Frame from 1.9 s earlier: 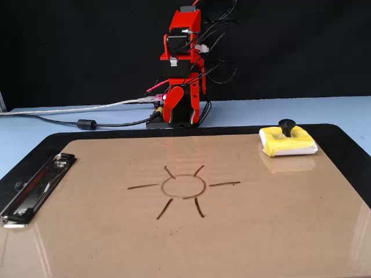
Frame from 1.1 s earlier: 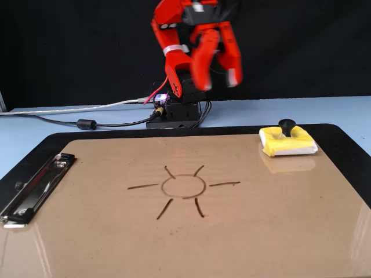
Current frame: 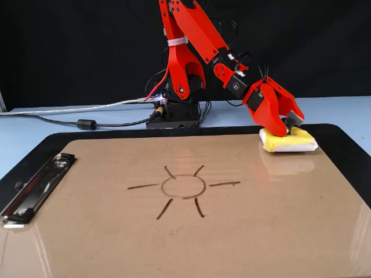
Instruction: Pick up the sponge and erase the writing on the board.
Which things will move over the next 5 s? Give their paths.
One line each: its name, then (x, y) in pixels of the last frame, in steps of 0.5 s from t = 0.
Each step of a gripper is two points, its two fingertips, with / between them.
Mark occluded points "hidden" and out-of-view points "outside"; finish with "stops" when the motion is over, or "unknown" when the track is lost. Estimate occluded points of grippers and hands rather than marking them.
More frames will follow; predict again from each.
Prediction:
yellow and white sponge with black knob: (289, 138) (288, 141) (285, 133) (174, 135) (142, 146) (133, 175) (140, 184) (148, 177) (143, 168) (123, 175) (152, 148)
red robot gripper: (285, 135)/(300, 124) (284, 140)/(297, 130) (281, 131)/(293, 122) (163, 133)/(180, 133) (128, 141)/(145, 143) (118, 171)/(136, 173) (125, 180)/(144, 182) (133, 174)/(152, 176) (128, 164)/(147, 166) (108, 171)/(128, 174) (140, 144)/(156, 147)

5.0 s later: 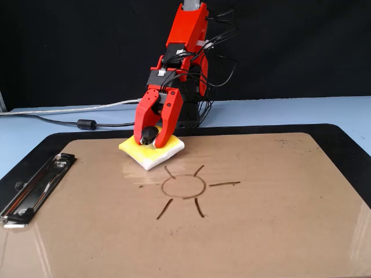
yellow and white sponge with black knob: (152, 148) (171, 148) (172, 170) (161, 170) (152, 165) (141, 201) (171, 198) (192, 155) (206, 182) (200, 147) (195, 155)
red robot gripper: (140, 144)/(156, 147) (160, 145)/(177, 145) (159, 168)/(178, 167) (147, 168)/(167, 168) (139, 162)/(158, 164) (125, 200)/(146, 202) (156, 197)/(181, 197) (181, 155)/(201, 153) (194, 185)/(216, 184) (191, 148)/(209, 146) (185, 156)/(204, 155)

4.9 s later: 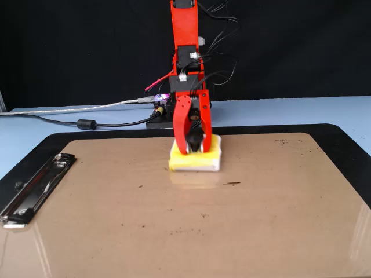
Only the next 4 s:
yellow and white sponge with black knob: (195, 152) (194, 166) (239, 177) (226, 158) (286, 153) (286, 146) (286, 139) stops
red robot gripper: (185, 153)/(205, 152) (183, 169)/(203, 167) (228, 179)/(251, 175) (219, 161)/(237, 157) (285, 154)/(300, 144) (280, 135)/(299, 124) (276, 116)/(298, 104) (200, 115)/(226, 111) (163, 121)/(190, 121)

